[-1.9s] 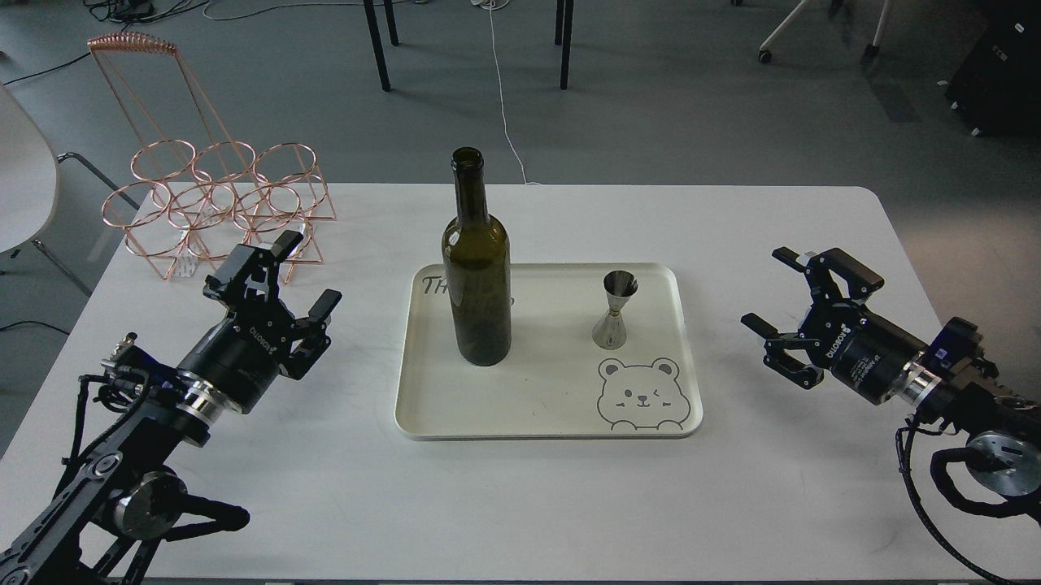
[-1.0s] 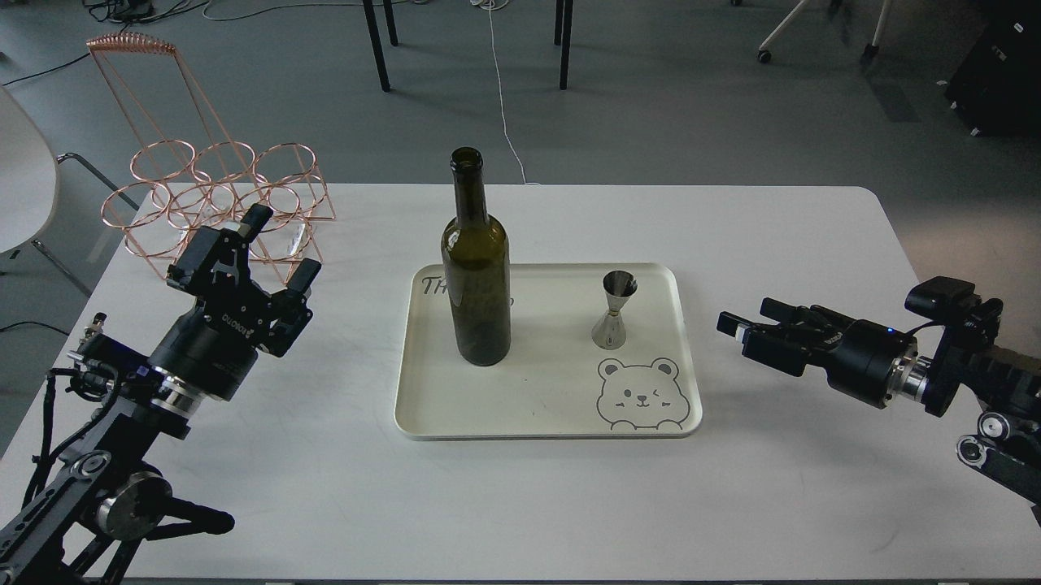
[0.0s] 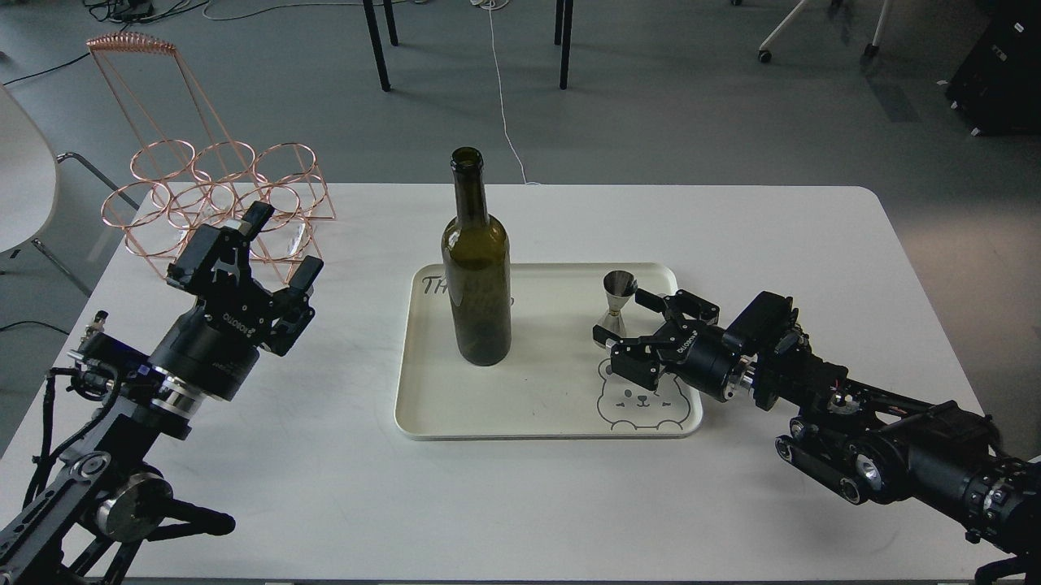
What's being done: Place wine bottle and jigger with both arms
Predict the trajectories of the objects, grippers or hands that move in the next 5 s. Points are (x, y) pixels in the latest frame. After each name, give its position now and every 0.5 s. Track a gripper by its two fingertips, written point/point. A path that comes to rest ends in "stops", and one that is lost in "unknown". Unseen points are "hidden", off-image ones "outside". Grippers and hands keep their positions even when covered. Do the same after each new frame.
steel jigger: (615, 309) (616, 311) (647, 302) (788, 274) (822, 284) (828, 303) stops
robot's left gripper: (265, 205)/(315, 255) (266, 204)/(317, 254) (266, 204)/(317, 254) (273, 204)/(324, 254) (275, 202)/(327, 253) (276, 202)/(327, 253) (276, 201)/(327, 252) (276, 201)/(327, 252) (245, 177)/(292, 226) (352, 190)/(321, 170) (446, 218)/(402, 161)
robot's right gripper: (596, 331)/(631, 301) (587, 310)/(596, 303) (616, 276)/(623, 271) (779, 234)/(789, 232) (809, 286)/(818, 285) (803, 293)/(825, 290) (810, 309)/(858, 301) (866, 364)/(914, 363) (907, 86)/(877, 152) (879, 75)/(818, 140) (866, 100)/(809, 163)

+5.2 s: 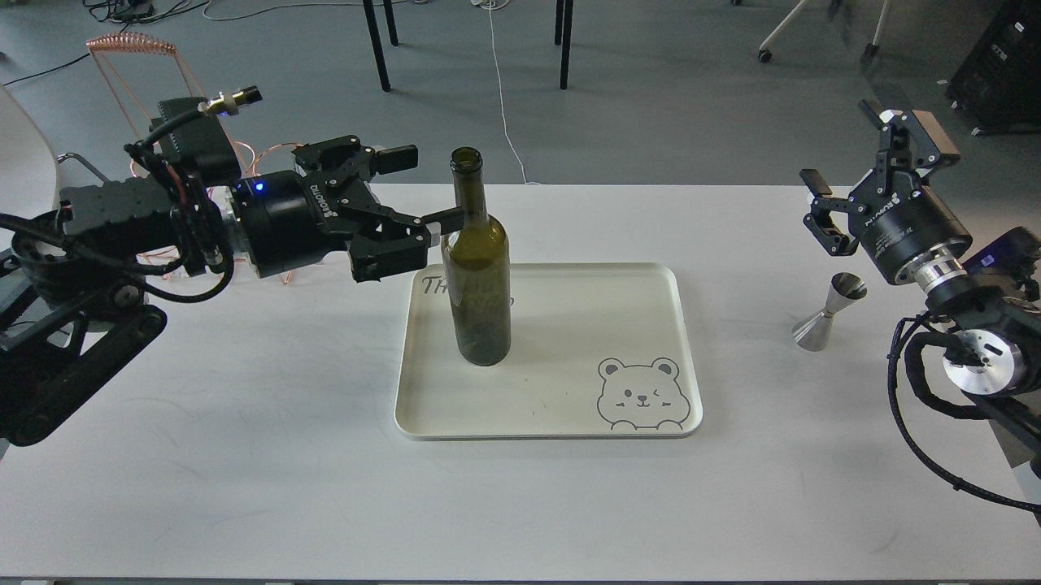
dark green wine bottle: (477, 270) (477, 270) (477, 263) (428, 196) (304, 83) (243, 93) (229, 104) (222, 111) (230, 120) (229, 132) (239, 153)
robot's left gripper: (462, 212)/(418, 157) (507, 206)/(466, 160) (508, 191)/(497, 179) (459, 55)/(454, 50) outside outside outside outside outside (205, 7)/(194, 4) (217, 41)/(205, 38)
robot's right gripper: (866, 103)/(809, 166) (867, 103)/(810, 165) (867, 105)/(810, 168) (864, 108)/(808, 170) (852, 119)/(798, 180) stops

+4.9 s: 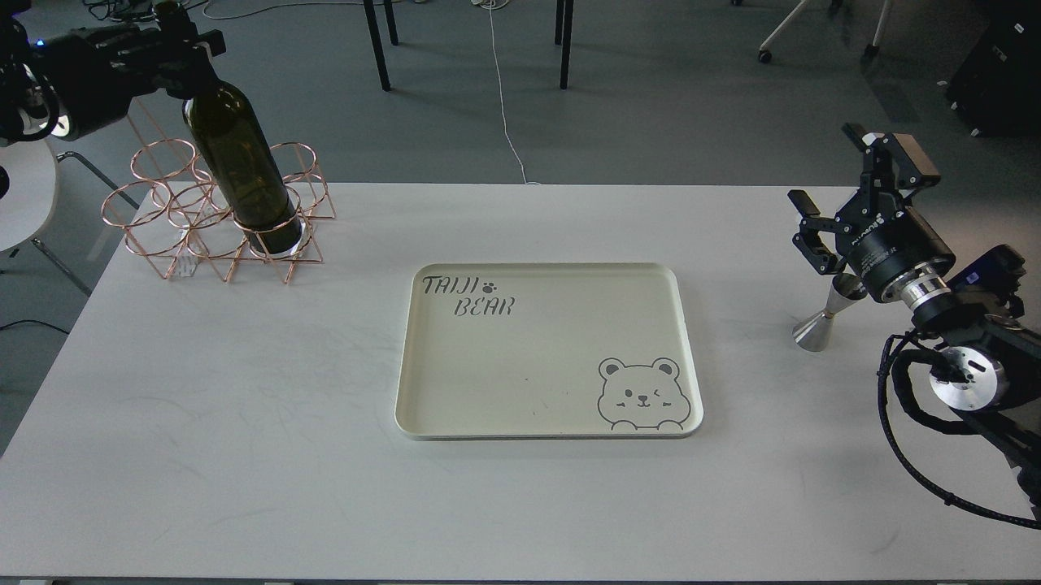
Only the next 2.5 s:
dark green wine bottle: (237, 150) (247, 170) (250, 179) stops
robot's left gripper: (216, 36)/(204, 33) (223, 67)/(206, 64) (243, 88)/(197, 79) (214, 61)/(155, 56) outside (232, 2)/(311, 76)

